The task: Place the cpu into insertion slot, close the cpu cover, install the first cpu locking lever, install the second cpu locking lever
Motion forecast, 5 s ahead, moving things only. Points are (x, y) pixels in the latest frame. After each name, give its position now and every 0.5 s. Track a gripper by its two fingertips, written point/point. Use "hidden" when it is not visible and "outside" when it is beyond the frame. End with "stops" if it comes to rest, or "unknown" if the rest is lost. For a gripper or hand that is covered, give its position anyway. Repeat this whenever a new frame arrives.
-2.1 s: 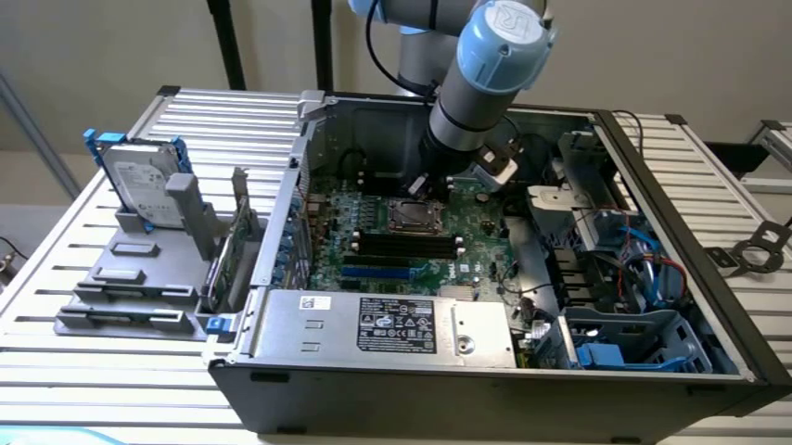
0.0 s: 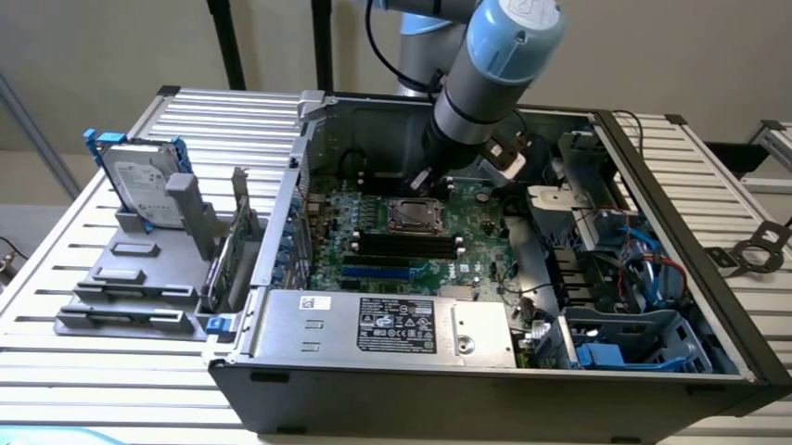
gripper: (425, 195)/(425, 194) (426, 196)/(426, 195) (422, 195)/(423, 194) (416, 192)/(417, 192) (415, 192)/(416, 192) (415, 192)/(416, 192) (415, 192)/(416, 192) (416, 194)/(416, 193) (417, 198)/(417, 197) (414, 200)/(414, 200) (406, 204)/(406, 204)

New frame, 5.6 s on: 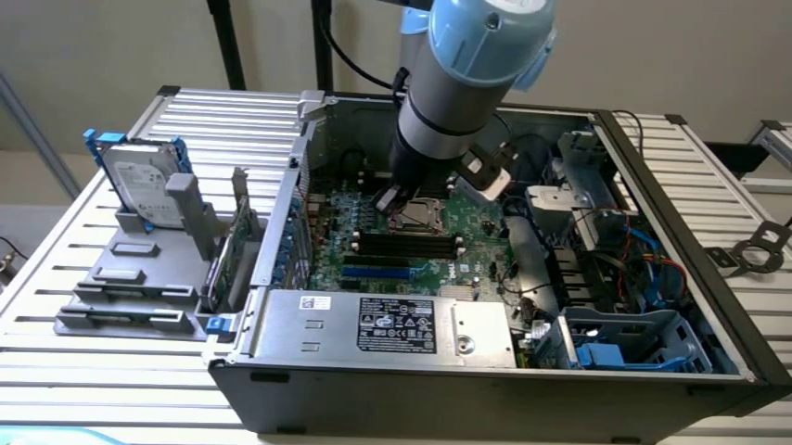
gripper: (398, 211)/(399, 210) (394, 214)/(394, 214) (394, 216)/(394, 215) (392, 220)/(392, 219) (389, 224)/(390, 223) (386, 228)/(386, 227) stops

